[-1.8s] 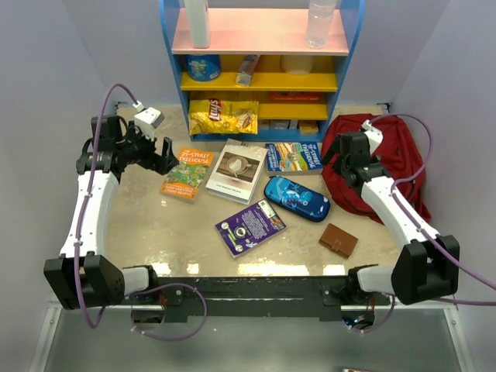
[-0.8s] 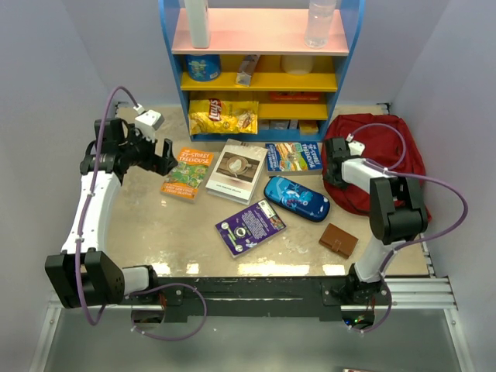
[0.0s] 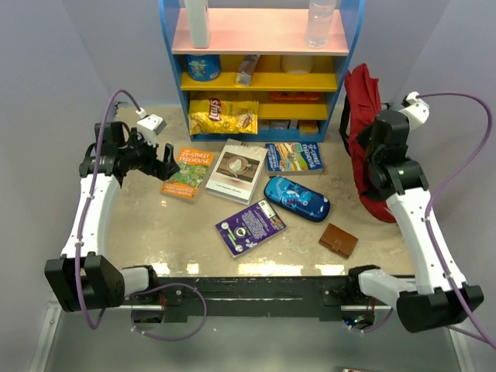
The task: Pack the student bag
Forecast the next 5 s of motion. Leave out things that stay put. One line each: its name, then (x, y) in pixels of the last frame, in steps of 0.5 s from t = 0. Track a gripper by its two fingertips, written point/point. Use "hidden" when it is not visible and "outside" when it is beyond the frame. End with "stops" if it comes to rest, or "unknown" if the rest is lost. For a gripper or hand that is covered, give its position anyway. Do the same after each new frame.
red backpack: (374, 146) (370, 150) (351, 145) (299, 150) (230, 167) (195, 212) (180, 233) (181, 233) (179, 229) (178, 200) (183, 201)
robot's left gripper: (156, 156)/(178, 168) (158, 154)/(179, 166) (150, 133)/(174, 145) (144, 126)/(170, 135) (138, 126)/(166, 135) (136, 133)/(164, 142) (120, 120)/(151, 129) (126, 121)/(155, 130) (128, 125)/(156, 135) (136, 127)/(162, 140) (162, 153)/(180, 171)
robot's right gripper: (367, 128)/(368, 128) (386, 127)/(386, 127) (375, 125)/(375, 125) (318, 113)/(318, 113) (223, 161)/(223, 161) (186, 255)/(199, 241) (176, 254)/(195, 231) (215, 203)/(237, 192) (222, 213)/(222, 213) (214, 175)/(215, 175) (217, 197)/(217, 197)

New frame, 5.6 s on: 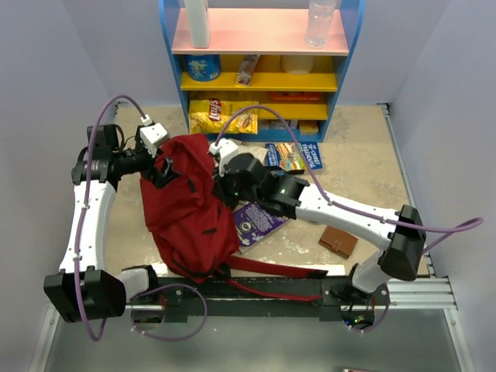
red backpack: (190, 208) (203, 208) (201, 211) (199, 211) (197, 210) (196, 211) (196, 211) (196, 210) (198, 209) (206, 207) (206, 210)
robot's left gripper: (162, 152)/(179, 173) (177, 163)/(189, 186) (201, 164)/(206, 189) (208, 168)/(204, 196) (207, 179)/(201, 199) (206, 171)/(198, 192) (206, 175)/(199, 189) (202, 183)/(201, 186) (201, 189)/(201, 189) (204, 191)/(204, 191) (204, 193)/(204, 193)
robot's right gripper: (214, 190)/(215, 190) (240, 188)/(240, 188) (236, 188)/(236, 188) (230, 190)/(230, 190) (222, 191)/(222, 191) (223, 193)/(223, 193) (220, 193)/(221, 192) (219, 192)/(220, 192) (230, 186)/(230, 186) (239, 181)/(239, 181) (234, 173)/(257, 164)

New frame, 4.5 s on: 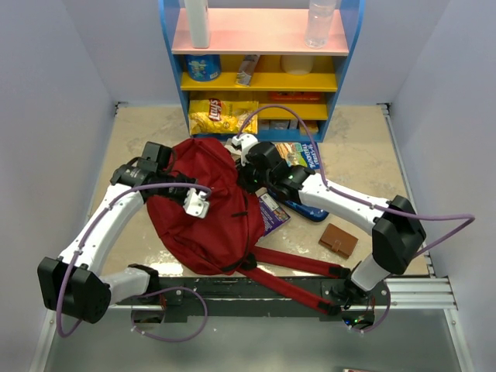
red backpack: (206, 207) (206, 210) (205, 211) (205, 211) (205, 212) (213, 207) (219, 204) stops
robot's left gripper: (204, 191)/(204, 191) (204, 193)/(204, 193) (204, 188)/(204, 188) (204, 188)/(204, 188) (203, 189)/(203, 189) (202, 190)/(202, 190) (198, 200)/(198, 200) (175, 210)/(175, 210) (181, 211)/(181, 213) (182, 207)/(181, 212) (196, 191)/(197, 198)
robot's right gripper: (239, 182)/(239, 181) (234, 174)/(257, 165) (218, 199)/(234, 192) (220, 197)/(230, 192) (224, 195)/(225, 195) (233, 189)/(233, 189) (244, 182)/(244, 182) (246, 182)/(249, 181) (208, 171)/(224, 163) (212, 189)/(219, 185) (226, 210)/(232, 206)

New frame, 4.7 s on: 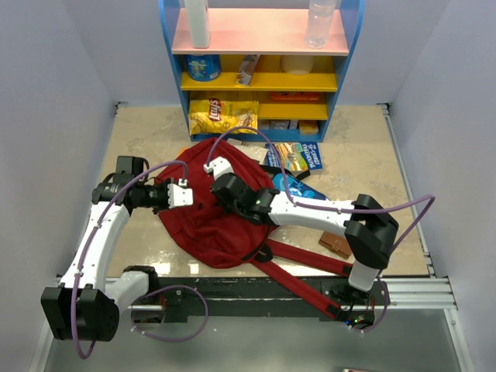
red backpack: (219, 204) (220, 205) (221, 206) (221, 206) (221, 207) (221, 208) (222, 211) (225, 213) stops
robot's left gripper: (182, 196)/(183, 202) (208, 183)/(209, 193) (210, 188)/(218, 212) (217, 181)/(228, 204) (217, 181)/(227, 200) (219, 187)/(219, 187) (220, 184)/(220, 184) (217, 187)/(217, 187) stops
robot's right gripper: (222, 200)/(229, 196) (229, 213)/(233, 211) (233, 213)/(235, 213) (238, 218)/(238, 218) (238, 218)/(238, 218) (237, 218)/(237, 218) (257, 203)/(266, 204) (312, 234)/(331, 249) (329, 223)/(345, 237) (328, 223)/(337, 229) (326, 230)/(333, 234)

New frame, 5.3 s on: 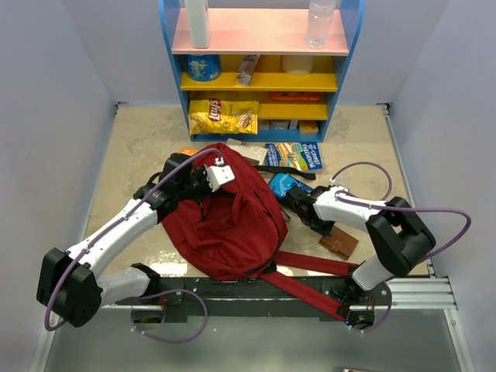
red backpack: (226, 214) (226, 214) (226, 214) (223, 214) (219, 213) stops
brown leather wallet: (339, 241) (307, 218) (267, 195) (237, 188) (216, 195) (218, 203) (212, 204) (208, 205) (210, 206) stops
robot's right gripper: (328, 230)/(328, 230) (308, 206)/(308, 206) (278, 176)/(278, 176) (236, 178)/(236, 178) (216, 194)/(216, 194) (229, 195)/(229, 195) (225, 197)/(225, 197) (208, 190)/(221, 191) (208, 199)/(208, 199) (219, 214)/(219, 214) (217, 214)/(217, 214)

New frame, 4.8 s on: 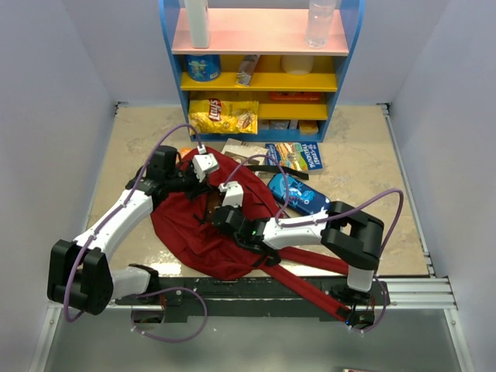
red backpack: (216, 215) (216, 215) (216, 215) (215, 215) (215, 215) (215, 215) (216, 212) (221, 205) stops
robot's left gripper: (211, 187)/(211, 187) (211, 188)/(211, 188) (209, 179)/(215, 190) (171, 146)/(186, 161) (149, 157)/(167, 171) (150, 158)/(171, 176) (152, 158)/(171, 175) (168, 189)/(180, 211) (190, 191)/(197, 213) (193, 194)/(196, 204) (193, 194)/(193, 194)
robot's right gripper: (220, 216)/(220, 216) (212, 206)/(213, 206) (207, 211)/(222, 203) (190, 222)/(202, 212) (189, 226)/(198, 217) (195, 223)/(197, 221) (199, 203)/(199, 203) (195, 191)/(195, 191) (194, 189)/(194, 189) (195, 187)/(195, 187) (200, 182)/(200, 182)

